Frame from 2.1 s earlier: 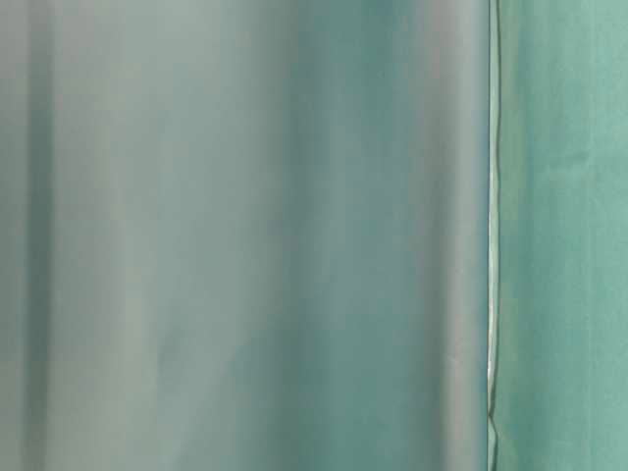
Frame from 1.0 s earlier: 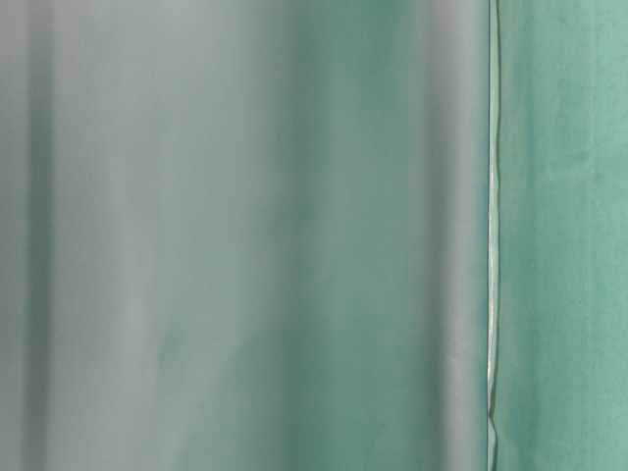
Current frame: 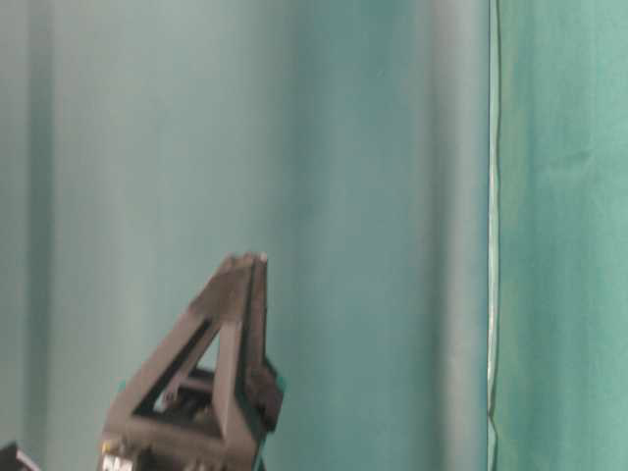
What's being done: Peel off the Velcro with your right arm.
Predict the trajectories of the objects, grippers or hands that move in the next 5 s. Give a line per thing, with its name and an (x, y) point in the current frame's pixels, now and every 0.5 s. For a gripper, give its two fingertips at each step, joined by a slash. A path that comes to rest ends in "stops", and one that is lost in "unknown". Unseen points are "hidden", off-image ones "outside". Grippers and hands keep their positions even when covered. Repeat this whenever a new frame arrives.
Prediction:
black Velcro strap bundle: hidden hidden hidden hidden hidden hidden hidden hidden hidden (541, 151) (386, 209)
left gripper: (247, 255)/(262, 256) (291, 196)/(293, 195) (408, 200)/(402, 195) outside outside outside outside outside outside outside (411, 234)/(406, 225)

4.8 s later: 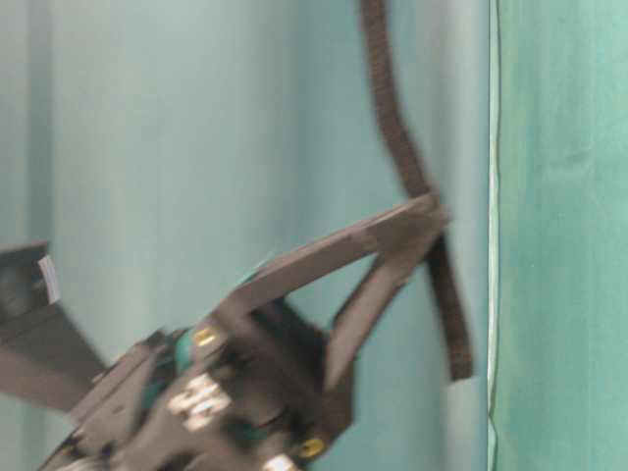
black Velcro strap bundle: (416, 184) (345, 241) (285, 278) (254, 298) (253, 305) (259, 308) stops
left gripper: (442, 209)/(436, 201) (371, 266)/(366, 258) (296, 287)/(304, 286) (258, 299)/(273, 302) (256, 304)/(273, 307) (263, 307)/(281, 310) stops
right gripper: outside outside outside (168, 88)/(243, 47) (167, 113)/(247, 78) (173, 149)/(255, 123) (188, 163)/(260, 143) (175, 166)/(233, 154) (184, 173)/(219, 169) (177, 174)/(201, 170) (181, 169)/(203, 167)

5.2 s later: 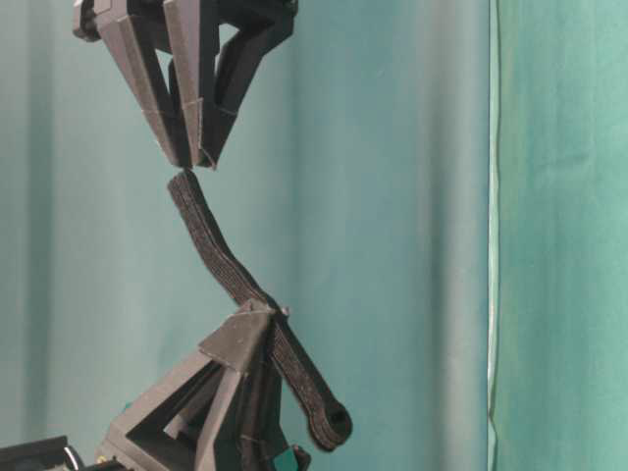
black Velcro strap bundle: (261, 310) (258, 309) (260, 310) (263, 312) (261, 312) (262, 310) (258, 305) (254, 299) stops
left gripper: (266, 308)/(284, 311) (263, 307)/(281, 310) (265, 308)/(283, 311) (268, 310)/(286, 313) (268, 310)/(286, 313) (267, 309)/(285, 312) (262, 307)/(280, 310) (257, 305)/(276, 308) stops
right gripper: (184, 167)/(204, 166) (182, 167)/(203, 165) (187, 174)/(208, 171) (192, 182)/(211, 180) (193, 183)/(203, 184) (221, 190)/(232, 192) (236, 195)/(248, 197) (252, 200)/(264, 202) (274, 214)/(286, 216) (281, 239)/(295, 240) (295, 272)/(309, 273)

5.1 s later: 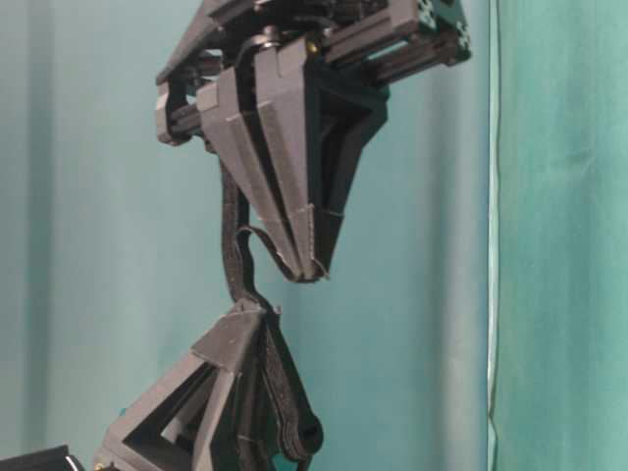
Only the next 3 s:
black Velcro strap bundle: (255, 295) (260, 296) (263, 297) (267, 298) (270, 299) (271, 299) (260, 295)
right gripper: (298, 279)/(312, 280) (328, 288)/(342, 288) (353, 294)/(366, 293) (367, 294)/(379, 292) (384, 290)/(397, 288) (387, 290)/(400, 288) (374, 276)/(425, 260)

